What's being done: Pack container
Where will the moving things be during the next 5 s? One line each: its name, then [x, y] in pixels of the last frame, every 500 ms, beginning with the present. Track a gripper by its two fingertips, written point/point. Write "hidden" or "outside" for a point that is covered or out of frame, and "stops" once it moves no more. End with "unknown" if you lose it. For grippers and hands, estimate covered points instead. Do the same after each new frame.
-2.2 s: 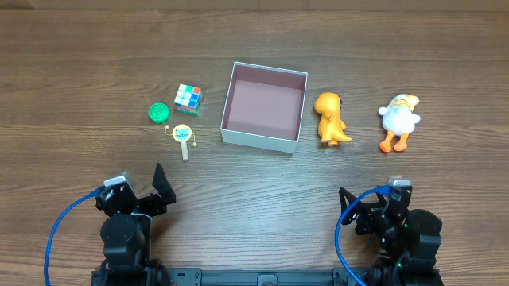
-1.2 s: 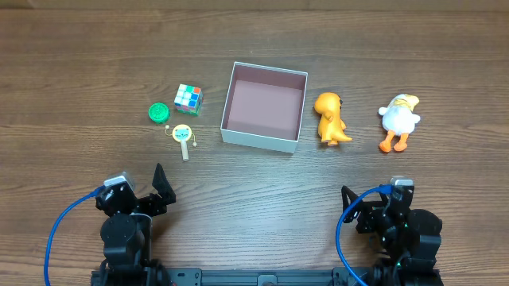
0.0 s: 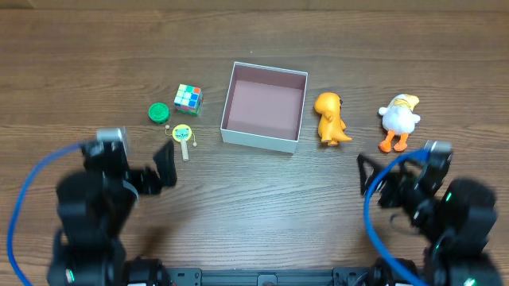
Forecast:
orange toy dinosaur: [331, 119] [331, 119] [331, 119] [302, 105] [273, 91] [254, 85] [250, 92] [246, 99] stops
white plush duck: [398, 122] [398, 122] [398, 122] [398, 122] [398, 122] [398, 122] [398, 122] [398, 122] [397, 121] [394, 121] [356, 102]
robot's left gripper: [124, 144]/[169, 142] [127, 110]/[170, 103] [131, 126]/[171, 117] [136, 132]/[175, 123] [137, 125]/[175, 117] stops
robot's right gripper: [361, 158]/[401, 158] [351, 101]/[382, 108] [324, 121]/[350, 124] [340, 125]/[344, 126] [275, 87]/[278, 87] [250, 98]/[258, 100] [243, 102]/[272, 106] [386, 82]/[425, 102] [398, 115]/[426, 133] [388, 121]/[399, 128] [363, 107]/[365, 108]

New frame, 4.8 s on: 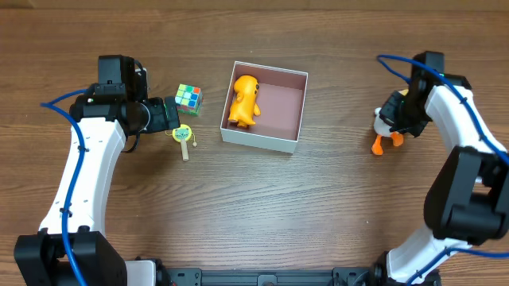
white plush duck: [392, 121] [313, 89] [289, 111] [294, 114] stops
multicoloured puzzle cube: [188, 99] [188, 99] [188, 99] [188, 99] [188, 99] [188, 99] [188, 99] [187, 100] [195, 99] [245, 88] [267, 112]
robot's left gripper: [137, 125]/[175, 116] [137, 125]/[175, 116] [137, 125]/[175, 116] [137, 125]/[175, 116] [143, 116]/[181, 107] [154, 80]/[189, 82] [169, 97]/[198, 101] [179, 102]/[196, 105] [175, 96]/[193, 98] [229, 84]/[250, 88] [259, 123]/[278, 125]
robot's right gripper: [390, 126]/[392, 127] [306, 100]/[309, 100] [289, 120]/[299, 121] [291, 100]/[328, 97] [385, 92]/[423, 112] [380, 105]/[413, 127] [380, 104]/[413, 126] [380, 103]/[413, 125] [379, 105]/[413, 126] [379, 109]/[412, 131] [378, 111]/[412, 133]

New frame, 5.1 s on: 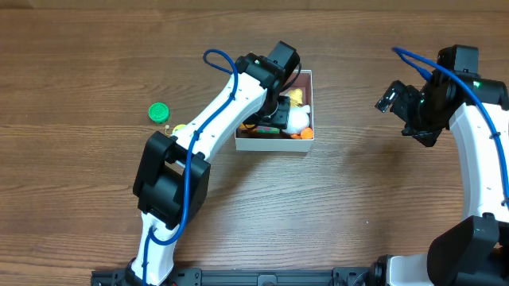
multicoloured puzzle cube: [270, 118] [271, 115] [273, 111] [275, 108] [270, 107] stops
robot's left gripper: [258, 122]/[280, 125] [223, 78]/[265, 79] [273, 122]/[273, 122] [276, 106]/[278, 107] [245, 109]/[264, 113] [135, 92]/[181, 87] [126, 126]/[161, 114] [144, 125]/[172, 115] [145, 118]/[171, 111] [148, 118]/[162, 115] [147, 93]/[163, 91]
robot's right gripper: [378, 111]/[412, 133] [378, 113]/[412, 135] [378, 114]/[412, 136] [378, 114]/[412, 135] [378, 116]/[413, 137] [378, 117]/[413, 138] [378, 118]/[412, 139] [377, 120]/[412, 141] stops

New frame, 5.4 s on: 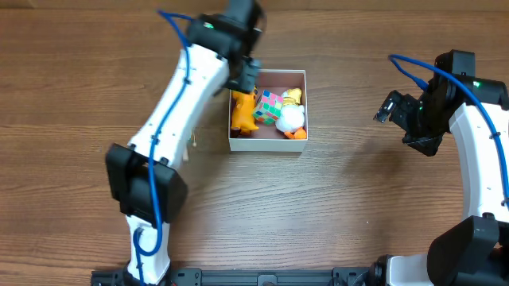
round green plastic toy: hidden [258, 119] [267, 133] stops
small yellow rattle drum: [182, 139] [182, 139] [182, 139] [182, 139] [182, 139] [182, 139] [182, 139] [182, 139] [181, 140] [226, 108] [253, 94]
robot's left gripper: [228, 81]/[245, 85] [247, 117]/[267, 124] [197, 96]/[240, 105] [146, 131]/[192, 131] [164, 155]/[194, 148] [169, 154]/[195, 147] [177, 158]/[195, 154] [180, 153]/[188, 151] [181, 151]/[183, 151] [203, 98]/[206, 98] [249, 114]/[255, 115]

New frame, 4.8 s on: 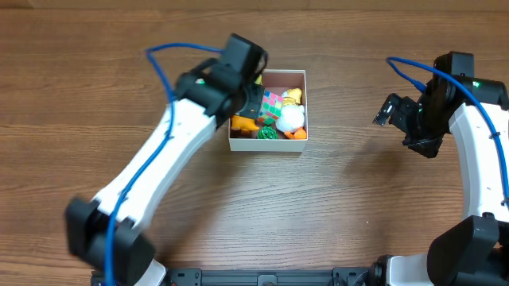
small yellow rattle drum: [253, 89] [252, 100] [252, 110] stops
robot's left gripper: [244, 99]/[247, 100] [233, 113]/[270, 119] [125, 123]/[185, 119] [50, 178]/[115, 165] [49, 179]/[114, 166] [49, 179]/[115, 166] [49, 179]/[114, 166] [49, 179]/[114, 166] [49, 179]/[114, 166] [49, 179]/[114, 166] [1, 179]/[57, 139]
robot's right gripper: [376, 127]/[412, 148] [376, 128]/[412, 147] [406, 124]/[454, 136] [404, 212]/[463, 206] [390, 233]/[445, 229] [403, 190]/[461, 182] [361, 175]/[405, 170] [349, 187]/[388, 183] stops

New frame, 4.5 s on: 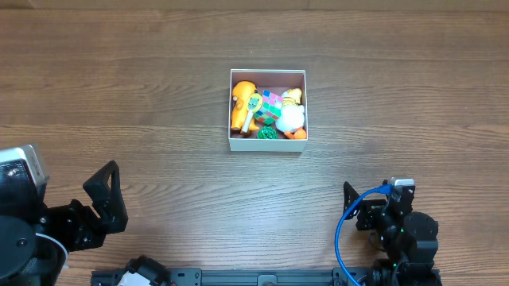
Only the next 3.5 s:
robot's left gripper: [49, 179]/[114, 166] [1, 179]/[57, 139] [98, 171]/[134, 148] [124, 186]/[152, 166] stops

